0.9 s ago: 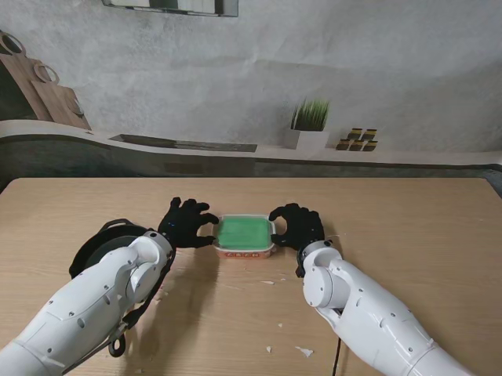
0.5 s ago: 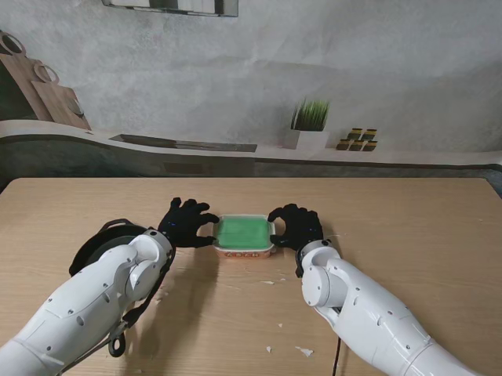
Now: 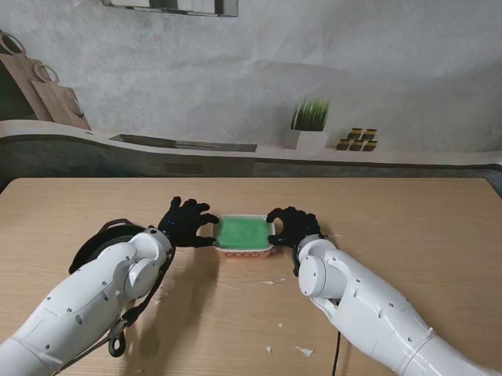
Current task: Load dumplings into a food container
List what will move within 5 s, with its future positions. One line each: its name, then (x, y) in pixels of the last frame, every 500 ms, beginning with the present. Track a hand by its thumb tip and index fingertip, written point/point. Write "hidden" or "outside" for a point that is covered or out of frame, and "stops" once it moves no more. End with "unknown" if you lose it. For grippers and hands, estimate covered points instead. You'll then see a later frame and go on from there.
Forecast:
left hand: (216, 240)/(218, 221) (216, 240)/(217, 216) (217, 241)/(213, 220) (216, 241)/(220, 210) (217, 241)/(220, 219) (220, 244)/(221, 220) (220, 244)/(221, 219) (218, 241)/(220, 215) (214, 240)/(213, 209) (212, 257)/(208, 226) (212, 271)/(205, 239)
right hand: (269, 239)/(267, 220) (270, 237)/(267, 214) (270, 239)/(269, 217) (270, 240)/(269, 217) (270, 240)/(269, 217) (270, 240)/(269, 217) (270, 240)/(269, 218) (270, 239)/(268, 218) (272, 241)/(270, 216) (272, 257)/(272, 231) (271, 270)/(271, 243)

